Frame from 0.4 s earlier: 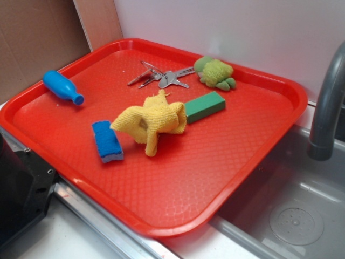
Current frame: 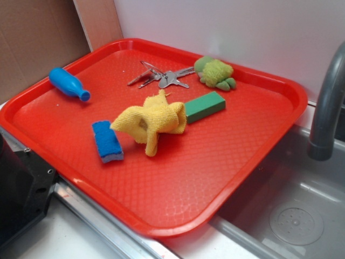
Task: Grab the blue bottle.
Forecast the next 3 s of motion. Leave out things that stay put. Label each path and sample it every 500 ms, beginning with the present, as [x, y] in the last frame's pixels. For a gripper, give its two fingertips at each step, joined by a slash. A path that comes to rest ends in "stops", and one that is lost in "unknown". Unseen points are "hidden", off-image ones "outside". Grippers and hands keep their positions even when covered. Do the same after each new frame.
blue plastic bottle: [68, 84] [67, 84] [66, 85] [66, 85] [59, 88] [73, 64] [66, 8]
robot's right gripper: outside [30, 37]/[69, 40] [32, 71]/[69, 58] [55, 82]/[90, 71] [50, 94]/[81, 90] [66, 81]/[92, 82] [67, 12]/[87, 19]

